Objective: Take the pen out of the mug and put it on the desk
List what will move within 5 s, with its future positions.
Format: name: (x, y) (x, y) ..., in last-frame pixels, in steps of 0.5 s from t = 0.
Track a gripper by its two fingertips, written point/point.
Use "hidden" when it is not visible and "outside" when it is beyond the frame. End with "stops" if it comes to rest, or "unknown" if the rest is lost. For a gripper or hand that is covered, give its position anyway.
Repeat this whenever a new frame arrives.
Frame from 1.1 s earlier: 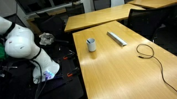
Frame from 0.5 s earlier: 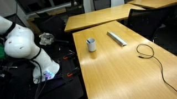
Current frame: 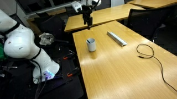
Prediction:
black pen: (91, 44) (91, 44) (91, 44) (91, 44) (91, 44) (91, 44) (90, 43) (89, 36) (92, 34) (96, 43) (95, 59)
gripper: (89, 29)/(86, 24) (88, 36)/(87, 31) (87, 40)/(87, 36) (88, 42)/(88, 40) (89, 43)/(89, 40) (89, 43)/(89, 41) (89, 42)/(89, 42) (87, 36)/(87, 35) (87, 27)/(87, 27) (95, 39)/(96, 39) (92, 55)/(93, 54)

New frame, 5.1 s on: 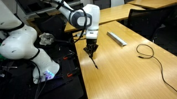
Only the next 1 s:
black pen: (94, 63) (91, 66) (90, 68)
gripper: (91, 57)/(92, 56) (88, 60)/(90, 60) (90, 54)/(96, 51)

